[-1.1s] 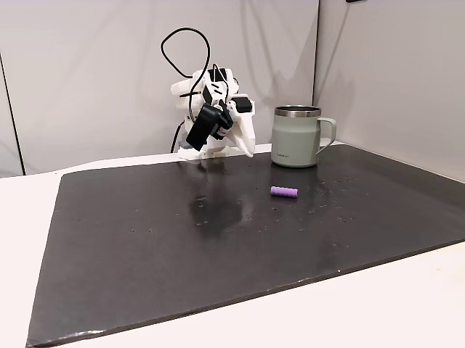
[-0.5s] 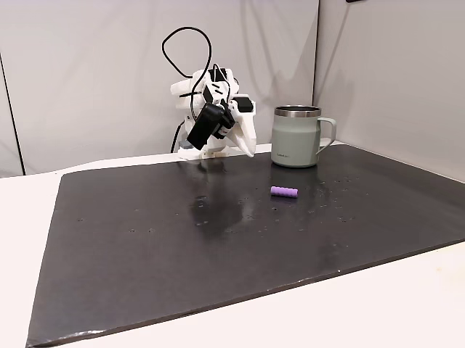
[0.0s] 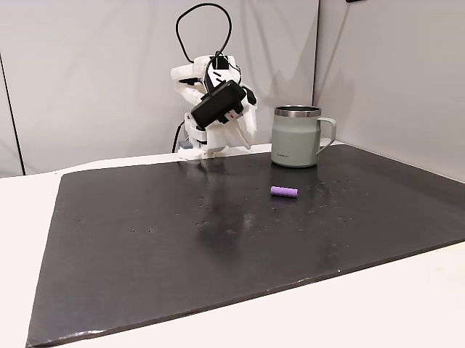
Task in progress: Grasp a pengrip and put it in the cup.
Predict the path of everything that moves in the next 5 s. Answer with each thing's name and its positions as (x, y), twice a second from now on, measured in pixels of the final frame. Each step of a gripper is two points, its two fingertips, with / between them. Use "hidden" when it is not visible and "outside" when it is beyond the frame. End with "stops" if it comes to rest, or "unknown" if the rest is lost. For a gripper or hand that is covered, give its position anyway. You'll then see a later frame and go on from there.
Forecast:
purple pen grip: (284, 192) (284, 192) (284, 192) (284, 192) (284, 192) (283, 193) (278, 195) (269, 183) (269, 133) (276, 89) hidden
white robot gripper: (248, 149)/(254, 143) (261, 137)/(264, 133) (267, 155)/(276, 152) (273, 173)/(288, 171) (274, 185)/(287, 182) (276, 196)/(287, 192) (281, 201)/(287, 197) (272, 189)/(278, 185) (272, 138)/(277, 135) (279, 94)/(284, 91) (288, 88)/(296, 86)

